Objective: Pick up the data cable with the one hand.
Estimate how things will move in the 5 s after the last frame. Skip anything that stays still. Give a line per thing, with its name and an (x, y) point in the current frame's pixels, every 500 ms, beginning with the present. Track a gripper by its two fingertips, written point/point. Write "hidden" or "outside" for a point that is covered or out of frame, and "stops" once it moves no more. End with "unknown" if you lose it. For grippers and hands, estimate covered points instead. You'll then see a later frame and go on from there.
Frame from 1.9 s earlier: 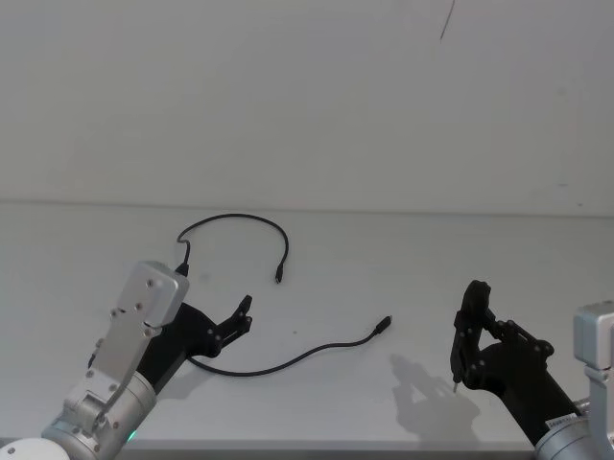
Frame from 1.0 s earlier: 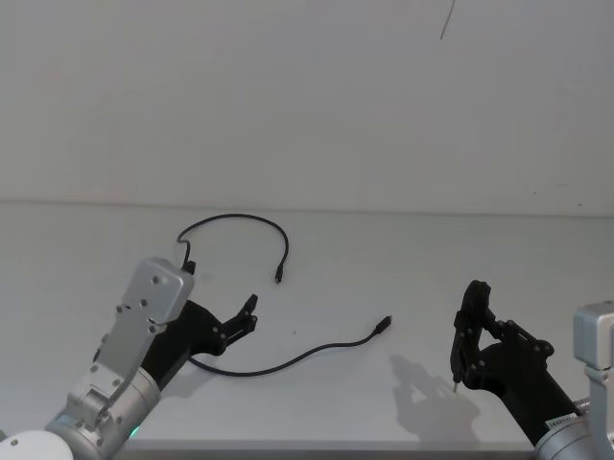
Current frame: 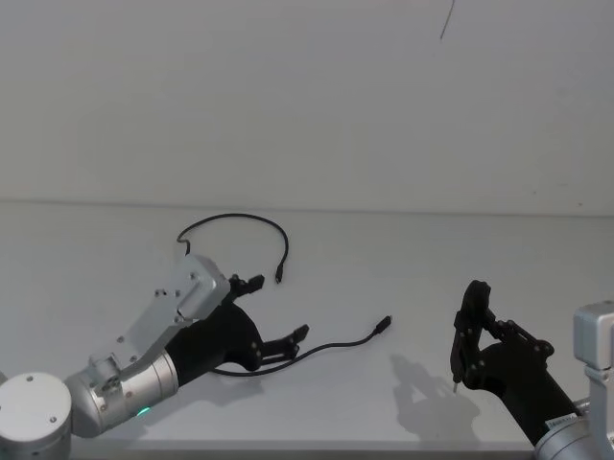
left gripper: (263, 278)/(307, 327) (275, 298)/(310, 348) (283, 309)/(315, 357) (288, 314)/(321, 358) (295, 319)/(328, 361) (309, 328)/(342, 371) (319, 331)/(352, 373) (327, 335)/(351, 364) (334, 344)/(343, 355) (336, 344)/(340, 351) (333, 340)/(336, 347)

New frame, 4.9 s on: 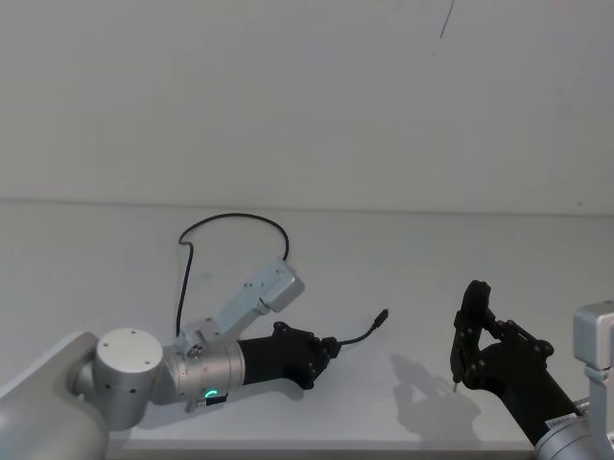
black data cable: (256, 304) (251, 303) (237, 309) (234, 315) stops
black electrical test pen: (467, 332) (467, 332) (467, 332) (467, 332) (453, 313) (434, 290) (416, 266) (415, 268) (410, 277) (406, 286) (405, 287)
left gripper: (337, 340)/(341, 347) (316, 339)/(318, 346) (280, 350)/(281, 357) (272, 362)/(273, 369) (273, 365)/(273, 372) stops
right gripper: (461, 316)/(479, 307) (461, 316)/(479, 307) (461, 316)/(479, 307) (461, 316)/(479, 307) (447, 300)/(464, 290) (429, 279)/(447, 269) (411, 258)/(429, 249) (410, 260)/(427, 250) (406, 270)/(423, 260) (402, 279)/(419, 269) (401, 280)/(418, 270)

